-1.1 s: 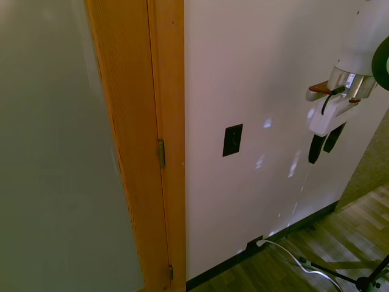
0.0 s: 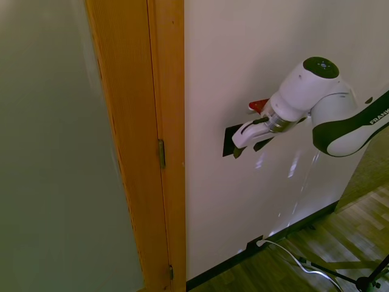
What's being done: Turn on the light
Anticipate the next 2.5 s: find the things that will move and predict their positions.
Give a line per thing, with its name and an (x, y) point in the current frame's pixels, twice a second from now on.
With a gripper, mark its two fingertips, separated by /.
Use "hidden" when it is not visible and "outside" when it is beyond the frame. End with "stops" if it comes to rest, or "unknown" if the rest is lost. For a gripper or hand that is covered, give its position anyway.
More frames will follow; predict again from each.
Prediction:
robot gripper: (236, 158)/(255, 151) (226, 156)/(246, 150) (228, 152)/(239, 147) (233, 151)/(235, 149) (234, 146)/(237, 144) (235, 141)/(238, 141)

